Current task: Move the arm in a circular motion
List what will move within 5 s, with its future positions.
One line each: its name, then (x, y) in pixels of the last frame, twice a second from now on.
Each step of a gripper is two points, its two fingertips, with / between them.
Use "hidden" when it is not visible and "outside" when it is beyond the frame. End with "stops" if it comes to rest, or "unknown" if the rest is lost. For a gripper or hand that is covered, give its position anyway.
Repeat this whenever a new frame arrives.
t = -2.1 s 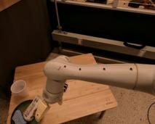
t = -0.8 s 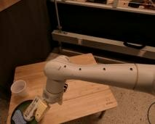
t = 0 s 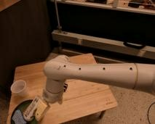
robot's right gripper: (59, 104)/(39, 120) (61, 89)/(44, 101) (74, 76)/(59, 85) (91, 76)/(75, 83) (91, 89)/(72, 95) (82, 105)/(59, 110) (62, 98)/(38, 106) (52, 87)/(30, 97) (64, 75)/(46, 82) (82, 70)/(65, 74) (94, 72)/(76, 74)

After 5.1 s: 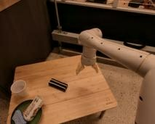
robot's right gripper: (95, 73)/(77, 75) (100, 80)/(81, 81) (101, 98)/(80, 100) (81, 109)/(59, 119) (54, 104)/(31, 121) (49, 87)/(29, 101) (64, 75)/(47, 83) (84, 74)/(68, 79) (91, 78)/(74, 82) (92, 94)/(73, 98) (78, 109)/(56, 119)

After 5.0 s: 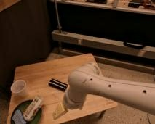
robot's right gripper: (78, 109)/(56, 119) (53, 101)/(30, 117) (40, 86)/(19, 101) (55, 73)/(36, 83) (72, 67)/(55, 74) (81, 67)/(64, 73) (88, 70)/(71, 74) (95, 73)/(78, 76) (105, 80)/(86, 82) (122, 101)/(99, 102) (120, 112)/(97, 116)

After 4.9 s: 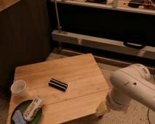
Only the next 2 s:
robot's right gripper: (122, 111)/(99, 114) (101, 110)/(79, 121) (71, 108)/outside (49, 98)/(26, 117) (50, 77)/(31, 90)

